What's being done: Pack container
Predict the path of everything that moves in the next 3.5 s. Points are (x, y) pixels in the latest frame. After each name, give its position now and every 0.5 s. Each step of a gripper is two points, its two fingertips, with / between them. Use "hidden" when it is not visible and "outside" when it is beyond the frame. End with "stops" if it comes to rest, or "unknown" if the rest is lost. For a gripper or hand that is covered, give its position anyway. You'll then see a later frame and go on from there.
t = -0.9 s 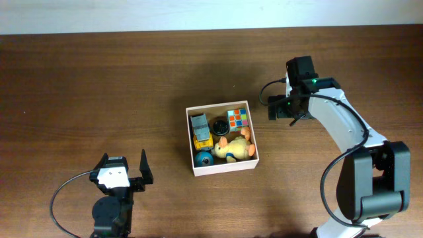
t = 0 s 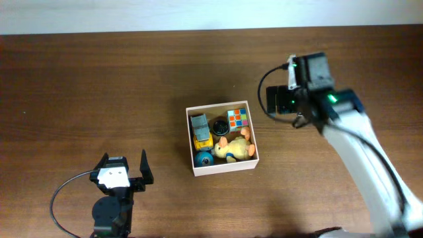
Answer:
robot's right gripper: (270, 99)/(303, 96) (284, 109)/(321, 104) (278, 150)/(310, 142) (278, 154)/(310, 146) stops

